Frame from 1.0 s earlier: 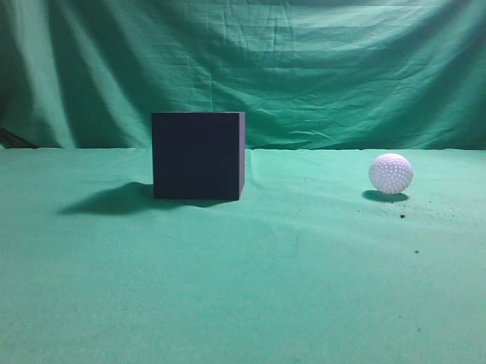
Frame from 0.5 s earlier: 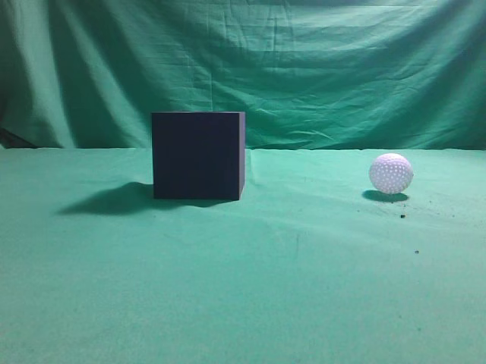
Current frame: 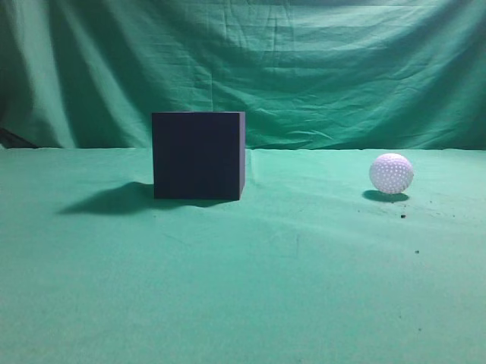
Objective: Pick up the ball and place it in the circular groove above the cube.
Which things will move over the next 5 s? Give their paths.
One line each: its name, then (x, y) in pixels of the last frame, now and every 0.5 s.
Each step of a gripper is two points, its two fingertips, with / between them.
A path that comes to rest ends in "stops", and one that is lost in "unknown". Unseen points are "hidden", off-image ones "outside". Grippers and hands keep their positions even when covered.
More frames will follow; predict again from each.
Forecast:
white dimpled ball: (391, 174) (391, 174) (391, 174) (391, 174) (391, 174) (391, 174) (394, 173) (306, 48) (209, 63) (202, 96) (203, 112)
robot's right gripper: outside outside outside (452, 78)/(456, 79) (363, 155)/(406, 155) (353, 173)/(395, 171) (367, 187)/(391, 185) (295, 55)/(317, 59) (176, 79)/(202, 83) (177, 104)/(201, 106) (170, 92)/(209, 95)

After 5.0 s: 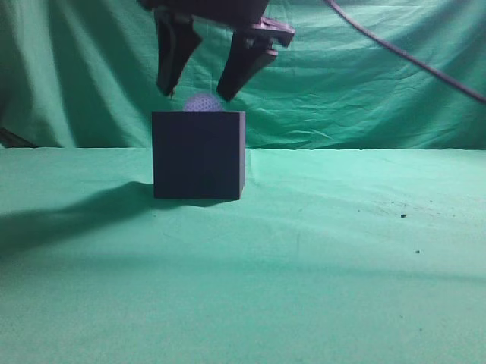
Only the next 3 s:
robot's right gripper: (170, 92)/(209, 95) outside outside outside stops

